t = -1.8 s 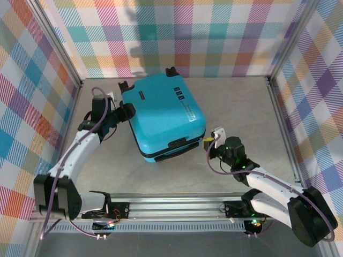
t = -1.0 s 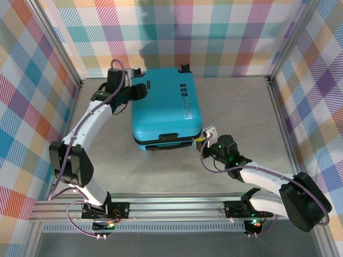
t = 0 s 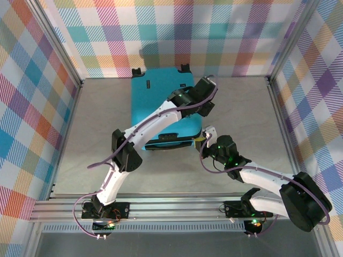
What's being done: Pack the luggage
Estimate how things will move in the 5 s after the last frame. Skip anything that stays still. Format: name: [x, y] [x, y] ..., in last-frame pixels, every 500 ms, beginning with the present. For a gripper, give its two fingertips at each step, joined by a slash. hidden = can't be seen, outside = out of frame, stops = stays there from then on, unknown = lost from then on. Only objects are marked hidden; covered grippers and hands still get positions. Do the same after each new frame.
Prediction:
turquoise hard-shell suitcase: [166, 109] [166, 109] [166, 109] [166, 109] [157, 111] [156, 112] [154, 111] [153, 110] [152, 110] [152, 111] [159, 109]
robot's left gripper: [195, 97]/[207, 106] [190, 101]/[201, 109] [190, 101]/[200, 109] [190, 103]/[199, 109] [178, 111]/[187, 117] [177, 111]/[186, 117] [177, 111]/[186, 116] [173, 108]/[182, 113] [139, 105]/[156, 109] [107, 114]/[123, 110] [117, 111]/[131, 107]
robot's right gripper: [195, 140]/[195, 140] [196, 140]/[196, 140] [201, 139]/[201, 139] [202, 138]/[202, 138] [190, 146]/[190, 146] [194, 140]/[194, 140] [194, 133]/[194, 133] [192, 130]/[194, 129] [201, 119]/[216, 116] [189, 119]/[204, 117] [176, 115]/[189, 114]

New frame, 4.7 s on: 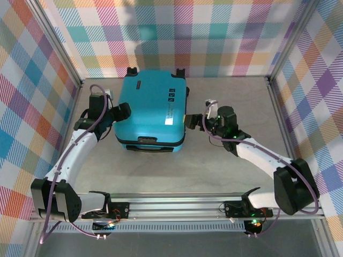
turquoise hard-shell suitcase: [152, 111] [164, 108] [176, 106] [185, 107] stops
robot's left gripper: [111, 113]/[126, 108] [118, 111]/[131, 106] [143, 107]/[155, 105] [152, 108]/[165, 107] [125, 107]/[146, 106] [104, 120]/[125, 116] [97, 129]/[116, 124] [107, 132]/[124, 129] [109, 128]/[127, 127] stops
robot's right gripper: [185, 117]/[198, 116] [175, 115]/[187, 114] [195, 108]/[208, 110] [205, 109]/[219, 112] [219, 110]/[235, 113] [245, 119]/[262, 129] [246, 121]/[262, 131] [253, 123]/[269, 135] [242, 128]/[260, 135] [230, 124]/[247, 126] [230, 122]/[248, 123]

